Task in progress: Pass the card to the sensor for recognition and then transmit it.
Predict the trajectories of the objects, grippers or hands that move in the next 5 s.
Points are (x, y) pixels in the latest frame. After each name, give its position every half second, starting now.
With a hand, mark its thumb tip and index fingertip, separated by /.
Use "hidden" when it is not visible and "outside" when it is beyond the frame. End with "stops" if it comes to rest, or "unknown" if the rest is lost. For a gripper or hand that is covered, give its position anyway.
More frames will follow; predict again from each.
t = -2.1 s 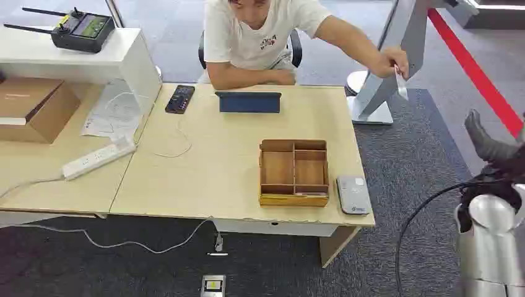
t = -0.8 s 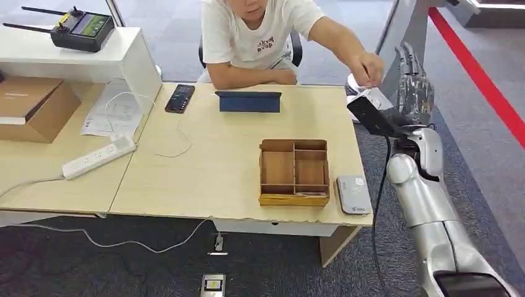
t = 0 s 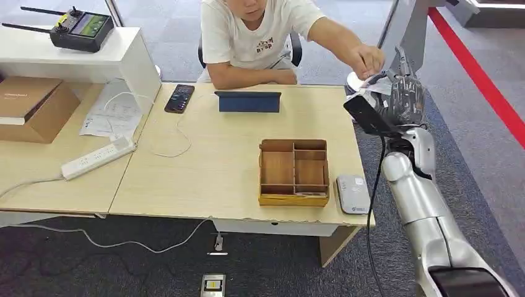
white card: (378, 86) (377, 92) (392, 130) (384, 159) (375, 174) (371, 180) (368, 182) (370, 161) (374, 133) (358, 114) (337, 108)
five-fingered robot hand: (372, 93)/(363, 85) (369, 97)/(363, 90) (384, 135)/(380, 129) (377, 165)/(375, 159) (369, 180)/(368, 173) (366, 185)/(365, 179) (365, 188)/(363, 182) (365, 167)/(364, 161) (366, 141)/(366, 133) (352, 123)/(352, 115) (340, 118)/(336, 104)
human hand on the right: (365, 75)/(374, 73) (331, 126)/(336, 128) (315, 133)/(320, 136) (311, 135)/(317, 137) (311, 135)/(317, 137) (311, 135)/(316, 137) (310, 135)/(316, 137) (322, 129)/(329, 132) (337, 121)/(346, 125) (342, 116)/(353, 113) (328, 108)/(337, 106)

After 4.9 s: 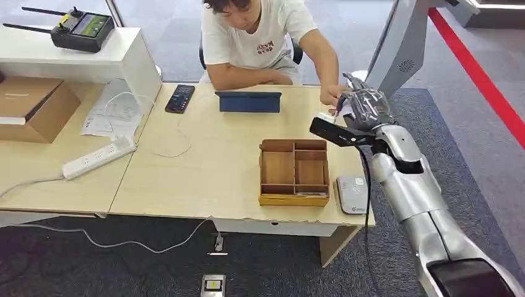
white card: (343, 109) (316, 105) stops
five-fingered robot hand: (341, 116)/(337, 110) (337, 126)/(334, 80) (326, 156)/(325, 108) (318, 187)/(318, 136) (321, 209)/(320, 156) (313, 207)/(316, 157) (300, 207)/(302, 156) (296, 204)/(298, 153) (304, 206)/(306, 156) (311, 208)/(313, 160) (311, 209)/(313, 162)
human hand on the right: (331, 111)/(340, 107) (317, 98)/(323, 103) (322, 114)/(328, 117) (324, 127)/(330, 130) (317, 131)/(322, 135) stops

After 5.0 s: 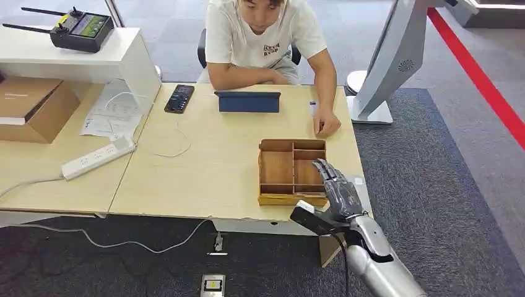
glossy card: (310, 194) (310, 194) (312, 190) (310, 192) (310, 194) (311, 194) (313, 194) (314, 187) (318, 163) (324, 117) (314, 63)
five-fingered robot hand: (311, 209)/(313, 162) (313, 194)/(310, 181) (315, 194)/(310, 188) (311, 198)/(310, 181) (307, 209)/(307, 169) (308, 198)/(303, 186) (310, 196)/(304, 192) (313, 188)/(307, 186) (320, 163)/(313, 163) (330, 114)/(321, 115) (325, 57)/(316, 58)
human hand on the right: (317, 132)/(321, 135) (317, 132)/(321, 135) (317, 132)/(321, 135) (317, 132)/(321, 135) (317, 132)/(321, 135) (317, 132)/(321, 135) (317, 132)/(321, 135) (317, 132)/(321, 135) (317, 126)/(323, 130) (318, 103)/(329, 111) (304, 102)/(313, 103)

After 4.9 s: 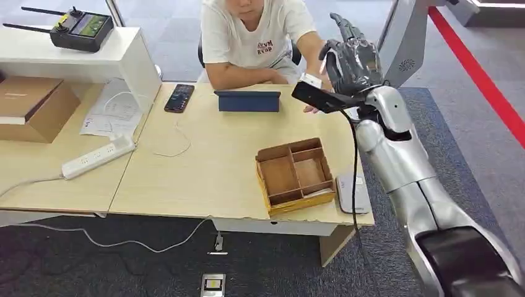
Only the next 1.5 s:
glossy card: (320, 62) (291, 66) (309, 135) (321, 135)
five-fingered robot hand: (329, 56)/(320, 57) (309, 60)/(302, 61) (294, 79)/(294, 38) (355, 41)/(405, 3)
human hand on the right: (305, 110)/(314, 112) (299, 71)/(306, 71) (307, 132)/(302, 144) (321, 130)/(313, 143)

